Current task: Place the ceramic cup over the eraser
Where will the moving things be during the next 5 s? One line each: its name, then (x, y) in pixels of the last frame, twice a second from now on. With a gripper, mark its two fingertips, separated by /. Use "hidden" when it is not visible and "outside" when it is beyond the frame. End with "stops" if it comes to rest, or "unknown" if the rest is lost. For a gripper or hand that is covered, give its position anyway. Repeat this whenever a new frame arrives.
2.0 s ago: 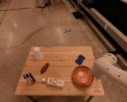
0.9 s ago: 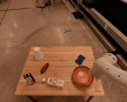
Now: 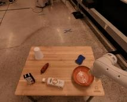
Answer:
robot's right gripper: (95, 79)/(86, 72) (93, 70)/(85, 64) (84, 63)/(76, 57) (73, 59)/(65, 55) (64, 56)/(56, 53) (56, 55)/(47, 54) (53, 55)/(44, 54) (54, 56)/(47, 55) (56, 54)/(45, 52) (53, 51)/(41, 50) (47, 48)/(35, 48)

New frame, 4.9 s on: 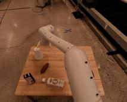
white cup: (38, 54) (38, 54) (38, 54) (38, 54) (38, 53) (37, 53) (36, 52) (32, 57) (31, 58) (31, 60) (30, 61)
robot's right gripper: (49, 49)/(37, 48) (44, 48)/(32, 49) (41, 49)/(29, 51) (40, 51)/(32, 52) (37, 52)/(36, 52) (36, 48)/(35, 48) (32, 52)/(32, 52) (29, 55)/(28, 55) (28, 56)/(27, 56) (27, 57)/(26, 58) (28, 57)/(26, 58)

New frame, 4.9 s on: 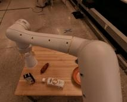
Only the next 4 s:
white cup: (31, 60) (28, 62) (24, 67) (23, 70) (22, 74) (25, 74) (26, 74) (29, 74) (28, 76)
robot's right gripper: (28, 57)/(26, 58) (25, 59)/(24, 59) (21, 63)/(19, 64) (19, 68)/(18, 68) (18, 71)/(17, 72) (21, 71)/(20, 72) (22, 71)/(21, 72) (28, 69)/(20, 74) (32, 68)/(16, 78)

